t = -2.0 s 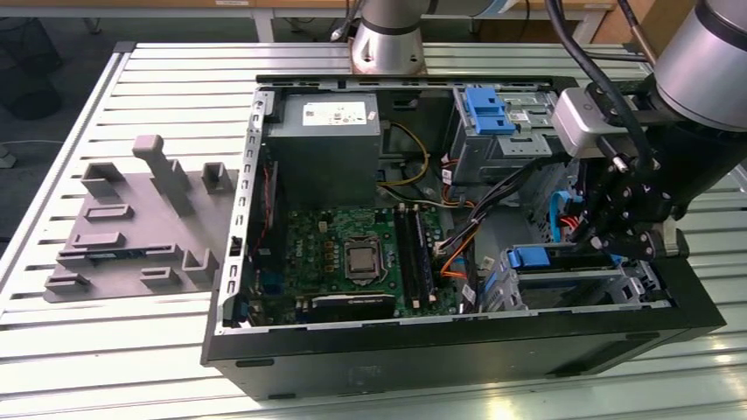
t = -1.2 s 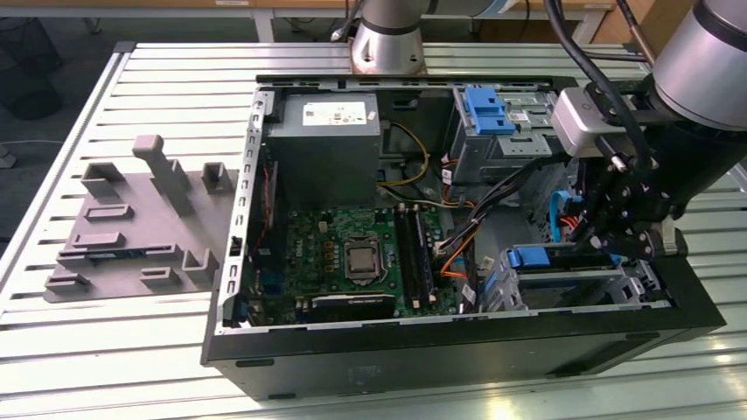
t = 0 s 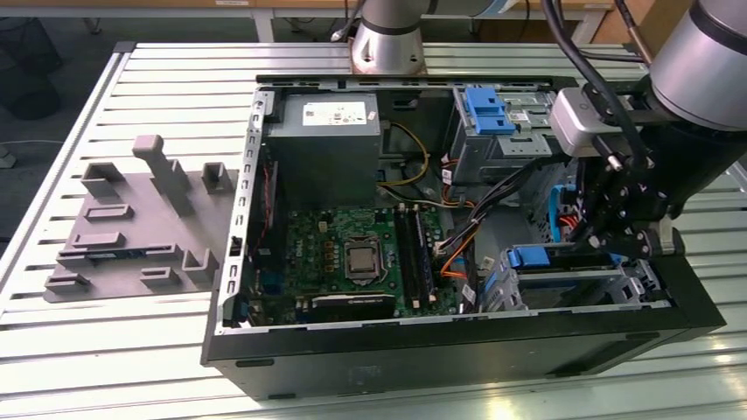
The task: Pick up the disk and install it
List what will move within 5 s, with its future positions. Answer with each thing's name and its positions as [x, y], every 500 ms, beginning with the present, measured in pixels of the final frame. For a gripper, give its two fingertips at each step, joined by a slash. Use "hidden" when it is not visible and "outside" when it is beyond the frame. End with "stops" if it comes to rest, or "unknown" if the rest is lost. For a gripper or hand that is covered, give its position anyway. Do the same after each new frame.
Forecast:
black robot gripper: [568, 243]/[572, 249] [567, 244]/[570, 250] [567, 244]/[571, 250] [570, 241]/[574, 247] [573, 238]/[577, 244] [572, 237]/[576, 243] [572, 236]/[575, 241] [572, 236]/[576, 242] [573, 237]/[576, 242] [576, 234]/[580, 239] [578, 230]/[582, 236]

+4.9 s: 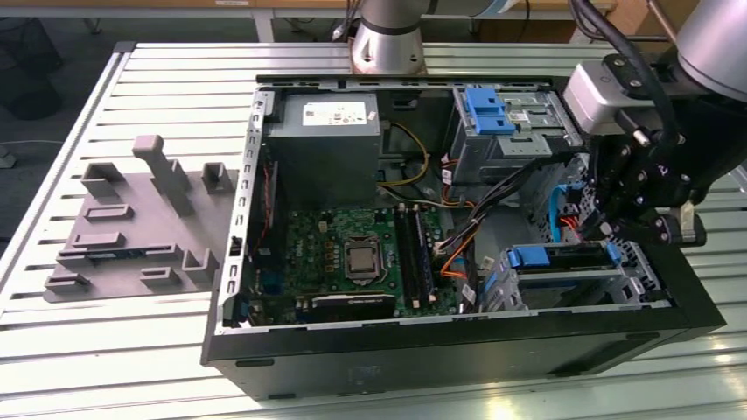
black robot gripper: [580, 230]/[584, 236] [570, 230]/[573, 236] [565, 225]/[568, 231] [569, 209]/[573, 215] [571, 196]/[574, 202] [567, 189]/[571, 195] [564, 181]/[568, 187] [561, 176]/[565, 182] [561, 180]/[564, 186] [561, 184]/[564, 190] [560, 188]/[564, 194]

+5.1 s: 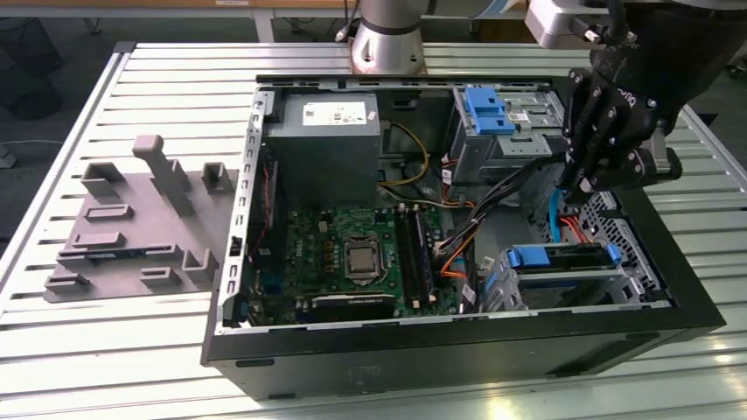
black robot gripper: [560, 189]/[564, 195] [558, 196]/[562, 202] [557, 197]/[560, 203] [554, 208]/[558, 213] [556, 218]/[560, 224] [556, 225]/[559, 231] [556, 232]/[559, 238] [556, 236]/[559, 241] stops

